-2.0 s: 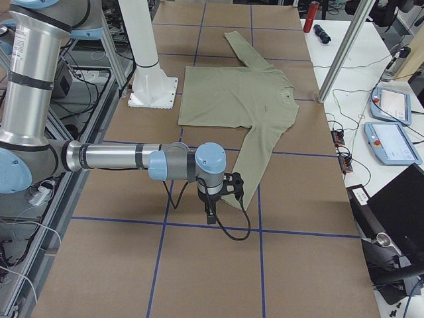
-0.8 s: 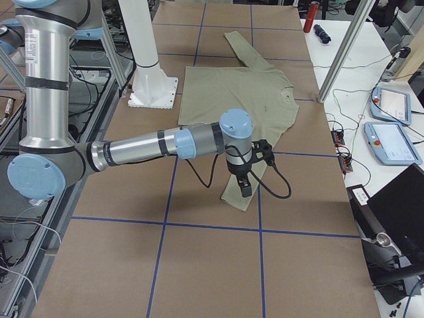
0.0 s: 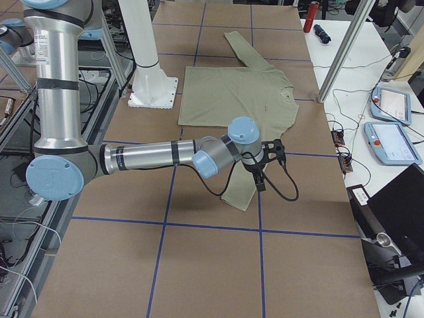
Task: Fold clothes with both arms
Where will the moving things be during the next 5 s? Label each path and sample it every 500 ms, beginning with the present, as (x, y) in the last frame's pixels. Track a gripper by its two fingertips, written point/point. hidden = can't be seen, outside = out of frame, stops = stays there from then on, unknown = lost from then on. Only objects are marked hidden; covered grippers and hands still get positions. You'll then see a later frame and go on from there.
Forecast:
robot's right gripper: (258, 167)/(262, 188) (252, 178)/(254, 198) (247, 192)/(249, 210) (246, 196)/(247, 210) (245, 197)/(246, 210) (245, 199)/(246, 209) (245, 200)/(246, 210) (244, 201)/(245, 212) (245, 202)/(246, 211) (246, 203)/(246, 204) (255, 182)/(255, 183)

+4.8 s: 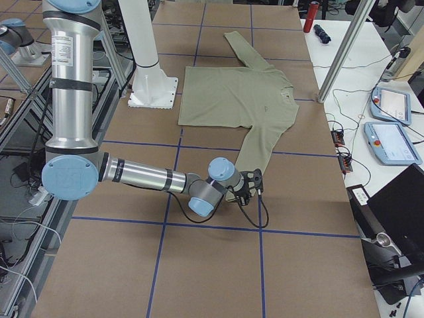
olive green long-sleeve shirt: (242, 105) (242, 102) (242, 99) (241, 97) (240, 95) stops
robot's right gripper: (250, 195)/(250, 195) (260, 160)/(260, 161) (274, 114)/(273, 115) (273, 82)/(273, 82) (275, 66)/(275, 66) (264, 60)/(264, 61) (262, 53)/(262, 53) (259, 52)/(259, 53) (262, 43)/(259, 50) (271, 41)/(267, 51) (279, 65)/(278, 75)

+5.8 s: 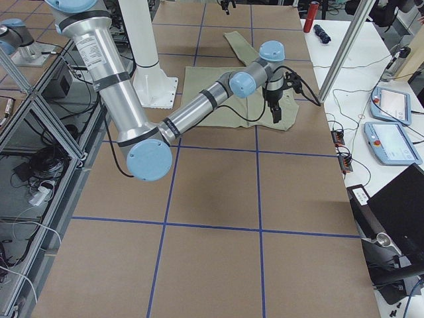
robot's left gripper: (234, 10)/(228, 16) (230, 20)/(223, 27) (230, 28)/(223, 34) (229, 32)/(222, 37) (228, 34)/(224, 37) (227, 34)/(224, 36) (226, 35)/(226, 35) (242, 30)/(242, 30) (263, 31)/(263, 31) (271, 47)/(271, 47) (263, 78)/(262, 78)
robot's right gripper: (270, 107)/(276, 122) (262, 118)/(268, 134) (261, 119)/(267, 135) (261, 119)/(267, 136) (261, 119)/(267, 136) (261, 119)/(267, 136) (261, 120)/(267, 137) (260, 133)/(267, 150) (255, 147)/(263, 166) (253, 153)/(261, 171) (252, 155)/(259, 173)

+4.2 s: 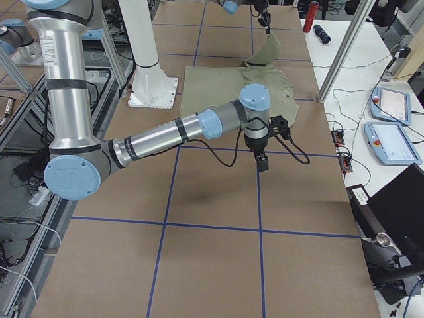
robot's left gripper: (268, 34)/(268, 34) (271, 61)/(271, 61) (257, 88)/(257, 88) (248, 101)/(244, 104) (252, 89)/(246, 95) (253, 62)/(247, 68) (254, 44)/(246, 50) (256, 34)/(246, 39) stops
robot's right gripper: (254, 151)/(262, 170) (252, 154)/(260, 172) (251, 155)/(259, 174) (252, 155)/(259, 173) (256, 143)/(265, 161) (262, 113)/(268, 127) (263, 96)/(266, 106) (259, 93)/(262, 100) (256, 97)/(259, 102) (255, 99)/(257, 103) (255, 101)/(257, 103)

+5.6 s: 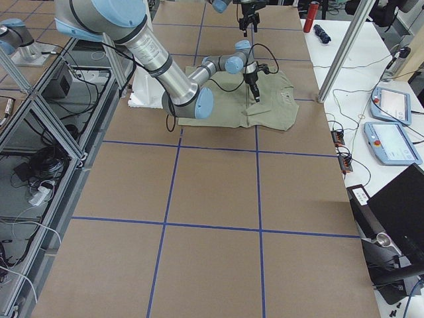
robot's left gripper: (255, 34)/(245, 38) (255, 34)/(245, 38) (255, 34)/(245, 38) (255, 34)/(245, 38) (255, 34)/(245, 38) (255, 34)/(245, 38) (255, 34)/(245, 39) (255, 34)/(245, 38) (254, 33)/(247, 38) (238, 37)/(234, 41) (215, 48)/(214, 51)
robot's right gripper: (256, 100)/(258, 102) (256, 101)/(257, 103) (256, 102)/(257, 104) (256, 104)/(257, 105) (258, 104)/(258, 104) (261, 110)/(261, 110) (265, 117)/(265, 117) (267, 119)/(267, 120) (264, 108)/(268, 114) (240, 100)/(240, 112) (209, 98)/(205, 111)

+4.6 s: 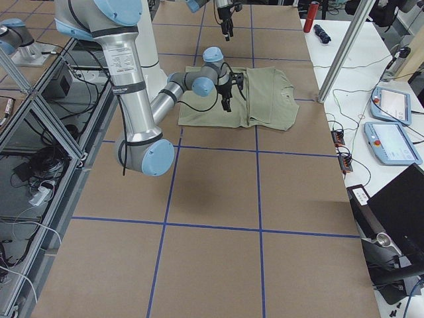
robot's left gripper: (232, 38)/(228, 42) (210, 51)/(209, 55) (194, 61)/(195, 64) (190, 65)/(190, 69) (189, 67)/(190, 70) (189, 67)/(189, 71) (189, 68)/(189, 71) (188, 70)/(188, 71) (188, 70)/(188, 70) (188, 65)/(188, 65) (187, 62)/(187, 62)
robot's right gripper: (231, 99)/(230, 112) (204, 99)/(199, 112) (195, 100)/(190, 114) (194, 100)/(189, 114) (194, 100)/(189, 114) (194, 100)/(189, 114) (194, 100)/(189, 114) (194, 100)/(189, 114) (193, 102)/(188, 116) (192, 107)/(185, 118) (186, 113)/(180, 123)

